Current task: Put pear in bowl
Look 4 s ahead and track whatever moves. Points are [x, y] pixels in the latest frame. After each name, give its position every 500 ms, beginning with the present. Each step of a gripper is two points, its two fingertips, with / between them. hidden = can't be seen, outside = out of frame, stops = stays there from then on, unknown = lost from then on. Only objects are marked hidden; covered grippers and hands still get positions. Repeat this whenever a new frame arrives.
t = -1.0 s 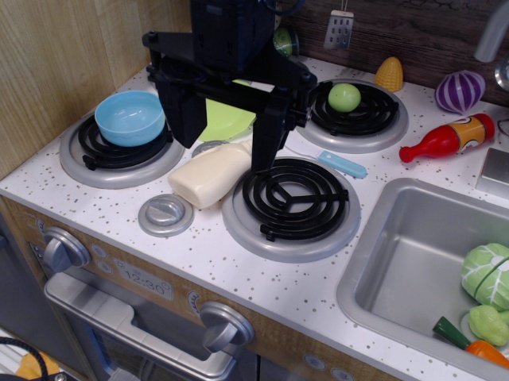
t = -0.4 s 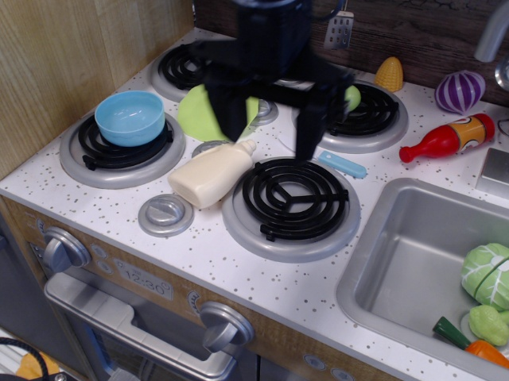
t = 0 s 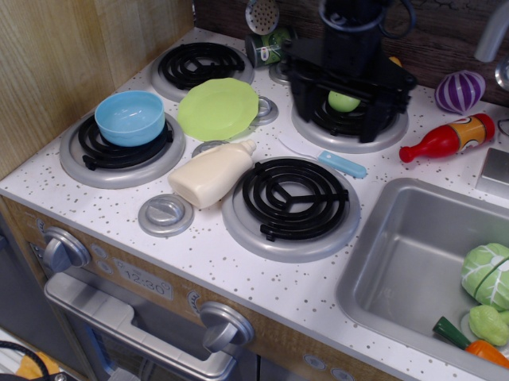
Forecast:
green toy pear: [344, 98] [344, 98] [344, 98] [345, 98] [348, 98] [321, 58] [203, 13] [163, 62] [123, 110]
black robot gripper: [307, 121]/[367, 142] [342, 86]/[392, 108] [336, 75]/[379, 98] [331, 90]/[370, 108] [331, 97]/[364, 107] [305, 56]/[337, 72] [192, 13]/[219, 33] [146, 38]/[175, 65] [99, 62]/[131, 97]

